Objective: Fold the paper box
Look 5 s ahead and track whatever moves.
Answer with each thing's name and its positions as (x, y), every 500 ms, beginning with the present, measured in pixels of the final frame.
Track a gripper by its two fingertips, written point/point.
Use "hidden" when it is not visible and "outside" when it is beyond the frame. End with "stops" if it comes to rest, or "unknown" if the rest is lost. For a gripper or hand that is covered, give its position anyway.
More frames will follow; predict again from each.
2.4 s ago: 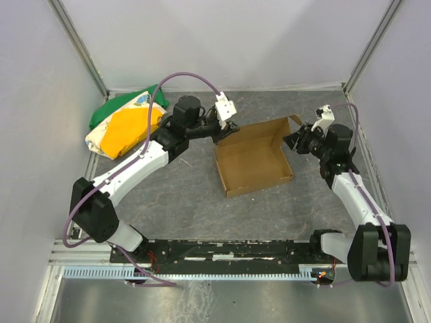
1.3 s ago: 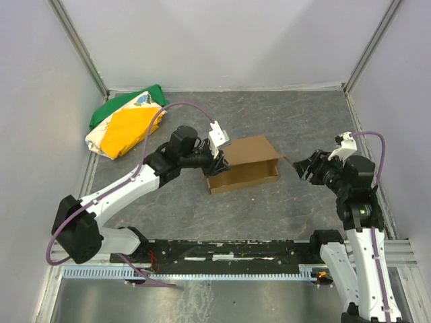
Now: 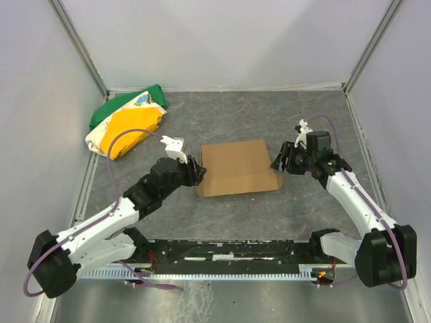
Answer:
brown cardboard box: (238, 168) (238, 168) (238, 168) (242, 168) (244, 168) (246, 169) stops
robot's left gripper: (196, 167)/(205, 169) (190, 176)/(202, 176) (199, 183)/(210, 184) (208, 184)/(219, 187) (213, 182)/(223, 185) (215, 186)/(226, 188) (213, 184)/(224, 187) (211, 188)/(222, 191) (211, 192)/(220, 194) stops
robot's right gripper: (271, 165)/(283, 167) (269, 168)/(288, 169) (263, 177)/(281, 178) (261, 183)/(280, 182) (263, 185)/(283, 184) (264, 189)/(284, 188) (264, 190)/(285, 189) (266, 192)/(286, 190) (266, 193)/(286, 192) stops

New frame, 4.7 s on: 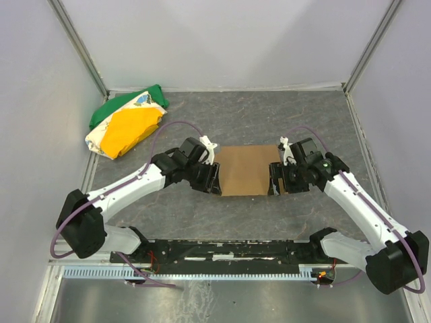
brown cardboard box: (247, 171) (247, 171) (247, 172) (247, 172) (247, 172) (247, 174) (247, 175) (247, 172) (247, 162) (246, 156) (243, 153)
robot's left gripper: (212, 191)/(221, 194) (211, 191)/(220, 194) (209, 190)/(218, 193) (208, 191)/(217, 194) (209, 192)/(218, 195) (210, 192)/(217, 195) (210, 193)/(217, 195) (210, 189)/(217, 191) (211, 177)/(218, 180) (209, 171)/(216, 174) (206, 172)/(213, 175)
robot's right gripper: (268, 194)/(287, 192) (268, 195)/(286, 193) (268, 195)/(286, 191) (267, 194)/(288, 190) (266, 192)/(285, 189) (267, 195)/(284, 191) (268, 198)/(284, 195) (267, 195)/(283, 191) (265, 182)/(282, 178) (264, 176)/(280, 173) (262, 170)/(277, 167)

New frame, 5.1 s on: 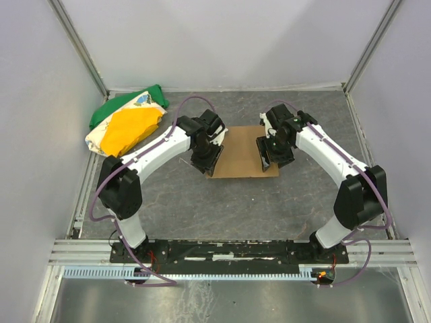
robot's left gripper: (205, 173)/(212, 176) (203, 177)/(209, 180) (201, 163)/(210, 166) (207, 171)/(207, 171) (187, 174)/(197, 174) (189, 171)/(202, 169) (192, 170)/(203, 162) (192, 171)/(206, 163) (192, 142)/(211, 141) (196, 149)/(216, 151) (198, 152)/(217, 156)
robot's right gripper: (262, 170)/(277, 167) (260, 174)/(275, 171) (258, 171)/(277, 167) (249, 148)/(249, 148) (248, 159)/(255, 158) (266, 168)/(281, 174) (268, 168)/(278, 182) (266, 169)/(272, 185) (266, 166)/(270, 178) (273, 164)/(275, 169) (272, 167)/(274, 171)

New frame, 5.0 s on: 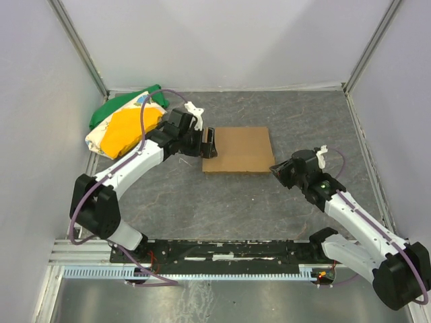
robot's left gripper: (197, 151)/(216, 155) (200, 158)/(218, 162) (200, 164)/(218, 168) (200, 168)/(218, 172) (203, 163)/(220, 167) (202, 161)/(220, 164) (205, 163)/(222, 166) (206, 160)/(223, 163) (207, 163)/(223, 166) (204, 170)/(221, 173) (201, 174)/(219, 177)
robot's right gripper: (272, 167)/(275, 171) (270, 168)/(273, 173) (270, 169)/(277, 177) (264, 170)/(286, 174) (261, 166)/(283, 168) (264, 154)/(286, 159) (260, 160)/(282, 163) (259, 171)/(281, 173) (256, 167)/(277, 169) (255, 168)/(274, 170) (256, 172)/(274, 173)

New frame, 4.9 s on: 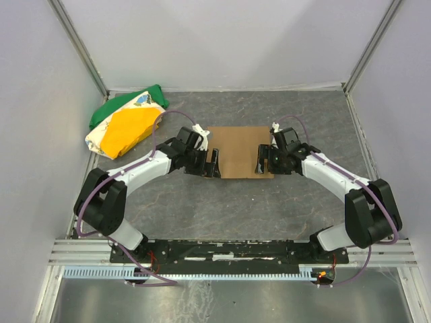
robot's right gripper: (256, 171)/(274, 172) (256, 172)/(274, 173) (256, 174)/(273, 175) (258, 173)/(273, 174) (259, 175)/(274, 176) (260, 177)/(274, 177) stops

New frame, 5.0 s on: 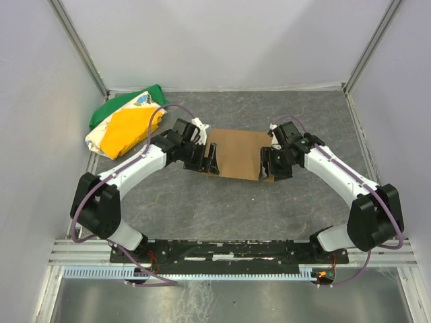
robot's left gripper: (203, 171)/(219, 174) (203, 170)/(219, 173) (203, 170)/(219, 173) (203, 169)/(219, 172) (203, 168)/(219, 171) (201, 170)/(217, 172) (200, 170)/(216, 173) (198, 170)/(215, 173) (195, 171)/(212, 174) (183, 152)/(202, 156) (188, 158)/(205, 163)
robot's right gripper: (258, 179)/(273, 180) (259, 179)/(273, 179) (259, 180)/(273, 181) (258, 181)/(272, 183) (257, 180)/(271, 182) (256, 181)/(270, 183) (254, 186)/(268, 188) (251, 187)/(264, 190) (251, 187)/(264, 190) (262, 186)/(279, 187) (258, 176)/(273, 177)

